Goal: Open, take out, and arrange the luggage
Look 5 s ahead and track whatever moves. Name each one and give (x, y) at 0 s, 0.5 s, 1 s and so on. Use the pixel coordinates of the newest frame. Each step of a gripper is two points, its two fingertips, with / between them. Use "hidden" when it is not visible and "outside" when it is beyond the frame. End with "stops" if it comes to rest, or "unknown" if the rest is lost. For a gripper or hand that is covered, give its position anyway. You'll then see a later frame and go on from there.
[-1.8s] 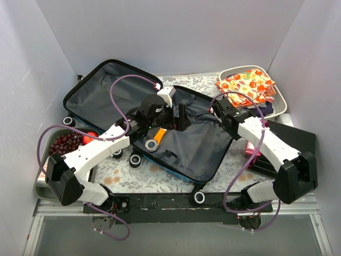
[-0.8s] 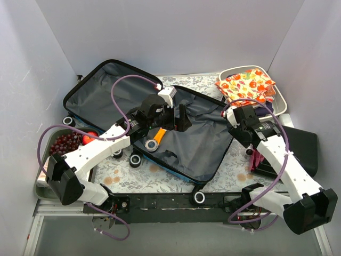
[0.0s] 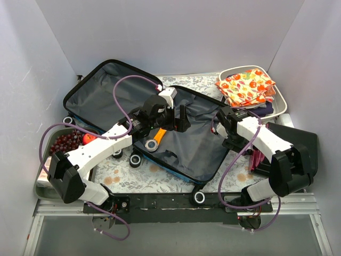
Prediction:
robot's left gripper: (173, 121)/(190, 124) (173, 121)/(191, 125) (172, 121)/(190, 125) (168, 120)/(187, 124) (162, 118)/(182, 122) (170, 117)/(188, 122) (210, 117)/(224, 125) (241, 137)/(254, 143) (246, 141)/(253, 144) (249, 141)/(257, 147) (245, 152)/(252, 159)
robot's right gripper: (247, 154)/(254, 141) (250, 154)/(256, 142) (251, 152)/(255, 142) (253, 153)/(256, 142) (253, 151)/(256, 142) (246, 141)/(250, 131) (262, 107)/(285, 107) (280, 112)/(295, 129) (277, 117)/(289, 134) stops

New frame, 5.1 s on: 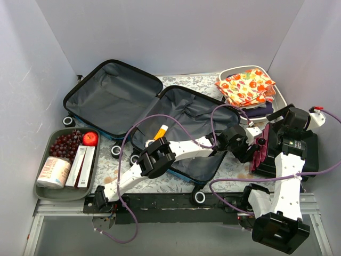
robot's left gripper: (246, 151)/(251, 159) (248, 149)/(253, 157) (255, 144)/(260, 152) (257, 144)/(261, 151) (255, 144)/(260, 152) (257, 146)/(259, 150) (250, 144)/(253, 148) (244, 143)/(248, 151) (243, 131)/(252, 149) (174, 96)/(192, 102) (148, 110)/(164, 111)
robot's right gripper: (275, 116)/(287, 132) (275, 116)/(287, 132) (276, 116)/(287, 132) (278, 117)/(290, 133) (278, 118)/(290, 135) (278, 119)/(291, 136) (280, 120)/(292, 137) (279, 120)/(292, 136) (273, 120)/(289, 133) (256, 114)/(276, 121) (257, 118)/(277, 124)

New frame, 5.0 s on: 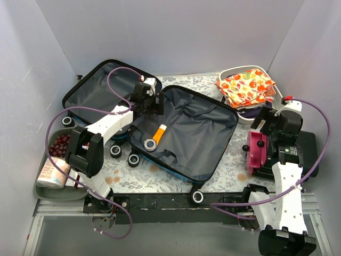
orange tube with white cap: (158, 134) (158, 134) (158, 134) (158, 134) (158, 134) (160, 132) (165, 119) (184, 123) (189, 124) stops
robot's left gripper: (148, 110)/(164, 111) (149, 96)/(166, 96) (153, 123)/(167, 123) (156, 127)/(168, 128) (158, 130)/(166, 130) (159, 129)/(163, 128) (164, 109)/(168, 107) (176, 107)/(178, 106) (156, 119)/(172, 110) (136, 118)/(153, 107) (134, 120)/(151, 109)
robot's right gripper: (257, 118)/(277, 125) (258, 119)/(278, 125) (258, 119)/(278, 126) (259, 121)/(280, 127) (260, 121)/(281, 128) (256, 120)/(277, 125) (242, 120)/(262, 119) (213, 123)/(228, 117) (189, 130)/(197, 118) (189, 131)/(193, 120) (188, 124)/(188, 124)

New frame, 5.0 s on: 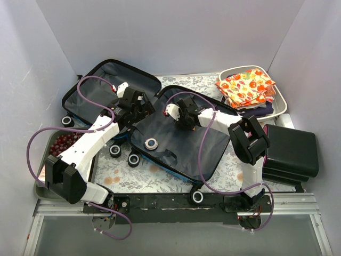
orange tube with white cap: (188, 124) hidden (247, 141) (251, 142) (254, 144) (255, 143) (256, 145) (254, 150) (257, 154) stops
robot's left gripper: (134, 119)/(151, 109) (135, 118)/(152, 109) (138, 121)/(155, 112) stops
robot's right gripper: (188, 125)/(188, 124) (202, 115)/(202, 115) (247, 142)/(248, 142) (253, 145)/(253, 145) (252, 144)/(254, 145) (255, 144)/(256, 144) (256, 145)/(257, 145) (252, 152)/(253, 152) (256, 154)/(259, 155) (253, 153)/(260, 155) (257, 155)/(259, 156)

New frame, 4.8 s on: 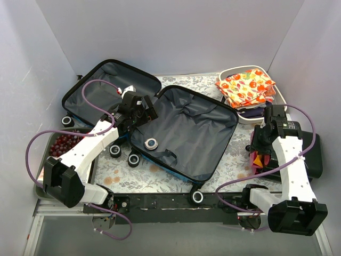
blue suitcase with grey lining: (151, 123) (151, 123) (151, 123) (151, 123) (151, 123) (151, 123) (151, 123) (151, 123) (158, 124) stops
orange tube with white cap: (258, 157) (258, 153) (257, 150) (257, 151) (258, 152) (260, 150) stops
robot's left gripper: (139, 122)/(157, 114) (140, 121)/(157, 114) (140, 121)/(157, 114) (140, 122)/(157, 114) (140, 122)/(157, 114) (140, 121)/(157, 113) (173, 117)/(189, 115) (229, 142)/(243, 145) (238, 142)/(247, 144) (242, 141)/(253, 145) (252, 153)/(253, 154)
robot's right gripper: (251, 151)/(258, 153) (259, 160)/(260, 161) (259, 157)/(261, 158) (245, 145)/(247, 146) (252, 148)/(252, 148) (252, 145)/(253, 146) (262, 118)/(272, 123) (292, 128)/(303, 139) (290, 125)/(301, 136) (288, 122)/(299, 133) (288, 122)/(299, 132)

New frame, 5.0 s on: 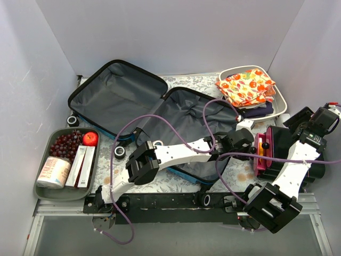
blue suitcase with grey lining: (158, 124) (158, 124) (158, 124) (156, 124) (147, 122) stops
small round cosmetic jar: (158, 146) (158, 146) (157, 146) (155, 145) (145, 143) hidden hidden hidden hidden hidden (146, 143)
robot's left gripper: (249, 154)/(250, 155) (251, 158)/(252, 158) (250, 161)/(263, 165) (241, 162)/(254, 168) (230, 156)/(243, 163) (235, 152)/(249, 159) (234, 152)/(248, 158) (235, 152)/(249, 159) (242, 149)/(253, 158) (244, 155)/(252, 164) (248, 155)/(257, 164)
robot's right gripper: (288, 122)/(299, 132) (287, 120)/(297, 130) (283, 120)/(292, 129) (280, 121)/(288, 128) (278, 121)/(286, 128) (314, 138)/(325, 152) (307, 137)/(315, 151) (288, 130)/(295, 141) (284, 128)/(291, 138) stops

